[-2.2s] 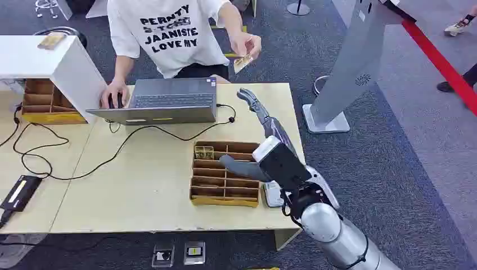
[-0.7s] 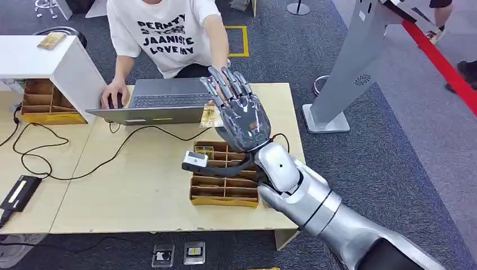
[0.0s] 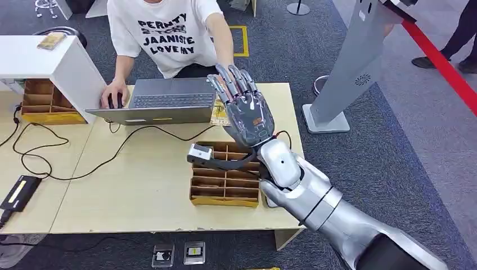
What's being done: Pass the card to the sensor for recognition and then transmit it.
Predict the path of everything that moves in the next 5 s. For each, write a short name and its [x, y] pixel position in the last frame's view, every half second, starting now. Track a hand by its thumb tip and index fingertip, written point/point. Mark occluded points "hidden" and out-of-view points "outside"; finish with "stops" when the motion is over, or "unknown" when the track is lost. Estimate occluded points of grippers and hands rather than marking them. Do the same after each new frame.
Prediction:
yellow printed card: [221, 113] hidden hidden [236, 102] [255, 108] [279, 116] [294, 130] [298, 149] [289, 160] [281, 171] [279, 178]
robot hand: [224, 125]/[209, 77] [226, 119]/[217, 103] [230, 112]/[224, 99] [235, 104]/[230, 95] [257, 110]/[255, 100] [283, 118]/[285, 108] [298, 133]/[300, 123] [302, 151]/[304, 140] [293, 162]/[293, 151] [285, 172]/[285, 160] [282, 180]/[282, 169]
human hand on the left: [124, 104]/[116, 107] [124, 104]/[116, 107] [125, 104]/[114, 107] [126, 104]/[113, 107] outside outside outside outside outside [130, 39]/[142, 45] [127, 101]/[116, 104]
human hand on the right: [220, 101]/[229, 102] [228, 92]/[242, 93] [231, 83]/[242, 86] [235, 74]/[242, 78] [231, 76]/[237, 80] [226, 80]/[232, 84] stops

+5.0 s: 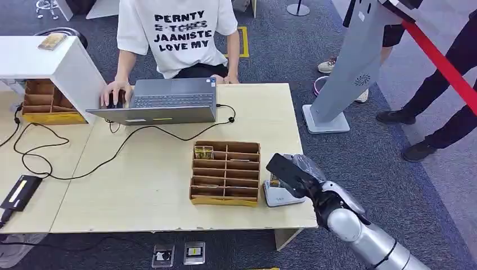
yellow printed card: [279, 178] [281, 183] [281, 189] [282, 194] [282, 196] [280, 189] [279, 173] [279, 156] [257, 141] [228, 121] [208, 102]
robot hand: [282, 180]/[282, 169] [282, 185]/[282, 174] [282, 189]/[283, 179] [282, 194]/[283, 183] [283, 195]/[283, 184] [282, 189]/[283, 178] [282, 175]/[282, 164] [281, 157]/[280, 146] [262, 143]/[260, 131] [233, 122]/[229, 110] [212, 105]/[208, 94]
human hand on the right: [224, 82]/[230, 85] [168, 28]/[159, 31] [168, 15]/[159, 17] [168, 3]/[159, 4] [162, 0]/[150, 1] [162, 0]/[151, 2] [156, 0]/[142, 3] [157, 2]/[142, 5] [186, 24]/[179, 34] [219, 85]/[227, 100] [213, 91]/[221, 109]

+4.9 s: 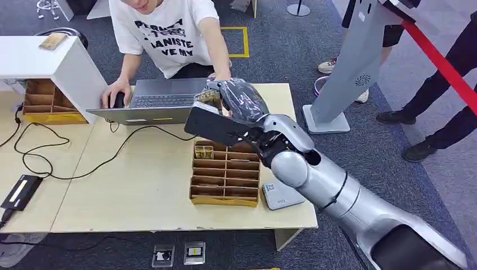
yellow printed card: [209, 102] [206, 101] hidden [260, 90] [264, 93] [267, 95] [267, 95] [265, 96] [263, 98] stops
robot hand: [212, 105]/[208, 94] [210, 105]/[205, 93] [209, 107]/[199, 92] [208, 110]/[199, 78] [208, 109]/[201, 73] [215, 112]/[210, 71] [227, 128]/[230, 82] [235, 156]/[242, 104] [239, 167]/[244, 118] [240, 176]/[240, 128] [239, 180]/[235, 136]
human hand on the right: [214, 91]/[222, 109] [212, 92]/[219, 109] [223, 97]/[229, 105] [256, 95]/[263, 98] [259, 95]/[267, 99] [262, 95]/[269, 99] [262, 95]/[269, 98] [259, 96]/[266, 100] stops

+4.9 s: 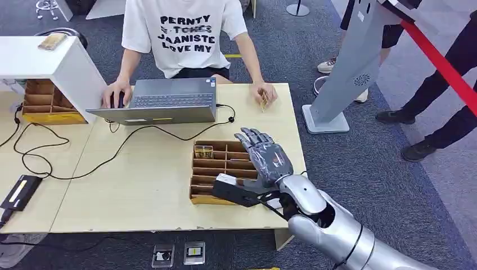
robot hand: [238, 181]/[235, 135] [242, 174]/[238, 142] [244, 169]/[237, 143] [245, 168]/[241, 142] [246, 166]/[244, 141] [246, 165]/[246, 140] [244, 163]/[246, 141] [242, 160]/[243, 147] [241, 160]/[241, 146] [239, 160]/[239, 140] [238, 160]/[238, 133]
human hand on the right: [259, 99]/[268, 102] [258, 100]/[266, 103] [257, 101]/[264, 105] [257, 101]/[265, 104] [258, 101]/[266, 104] [258, 101]/[267, 103] [260, 100]/[268, 99] [260, 93]/[268, 92] [260, 92]/[268, 91] [260, 95]/[268, 95] [259, 99]/[268, 98]

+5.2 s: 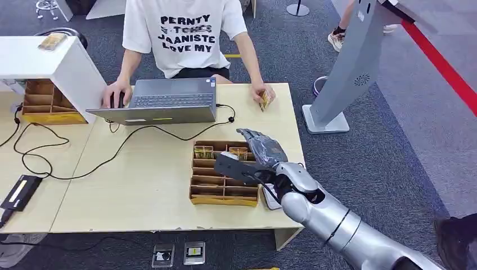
robot hand: [237, 160]/[237, 131] [233, 157]/[233, 122] [238, 164]/[242, 120] [245, 186]/[248, 138] [247, 199]/[249, 150] [249, 208]/[250, 158] [252, 204]/[251, 160] [253, 198]/[250, 162] [247, 194]/[242, 167] [237, 194]/[233, 165] [234, 197]/[229, 168]

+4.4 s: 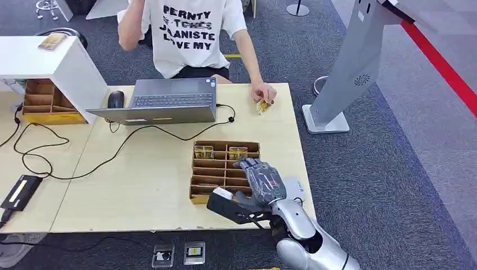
yellow printed card: hidden hidden hidden hidden hidden hidden hidden [243, 187] [244, 186] [242, 181] [239, 170]
robot hand: [238, 193]/[233, 164] [234, 196]/[230, 168] [231, 199]/[226, 171] [229, 201]/[224, 174] [231, 198]/[227, 176] [234, 196]/[231, 178] [239, 193]/[237, 180] [244, 191]/[242, 183] [244, 189]/[242, 182] [242, 184]/[239, 178] [239, 174]/[237, 166]
human hand on the left: outside outside outside outside outside outside [130, 81]/[123, 83] [126, 97]/[118, 100] [125, 102]/[114, 105] stops

